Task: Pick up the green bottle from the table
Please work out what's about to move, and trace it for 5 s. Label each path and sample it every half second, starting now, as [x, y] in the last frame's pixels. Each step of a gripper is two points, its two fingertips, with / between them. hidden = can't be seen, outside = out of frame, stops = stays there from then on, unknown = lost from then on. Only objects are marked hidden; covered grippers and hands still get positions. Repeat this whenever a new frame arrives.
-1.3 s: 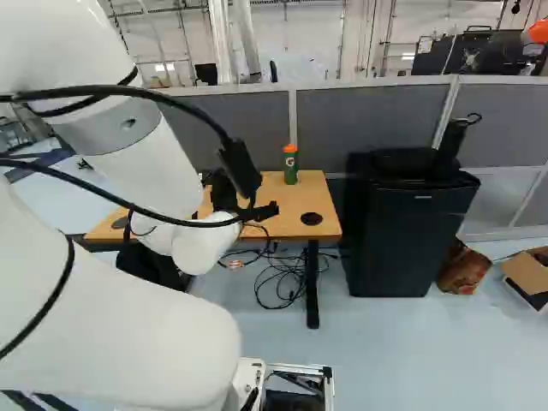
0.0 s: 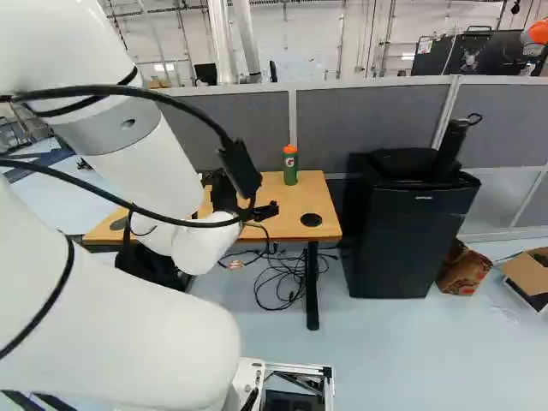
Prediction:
green bottle with orange cap: [290, 164] [287, 171] [284, 175] [284, 175] [284, 175] [284, 175] [284, 175] [284, 175] [283, 175] stops
black robot gripper: [231, 205]/[276, 206] [231, 205]/[276, 206] [234, 200]/[277, 203] [242, 191]/[279, 193] [248, 187]/[282, 190] [253, 184]/[286, 186] [259, 182]/[289, 185] [265, 179]/[293, 182] [270, 175]/[292, 177] stops

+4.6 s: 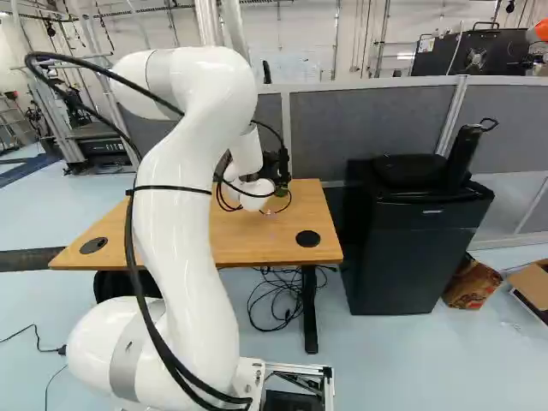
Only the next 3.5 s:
green bottle with orange cap: [281, 175] [278, 174] [275, 171] [271, 168] [267, 166] [264, 171] [259, 184] [254, 197]
black robot gripper: [272, 175]/[290, 176] [269, 174]/[289, 176] [265, 172]/[285, 173] [259, 169]/[282, 171] [255, 167]/[279, 170] [251, 172]/[276, 175] [245, 185]/[272, 187] [240, 198]/[267, 200]

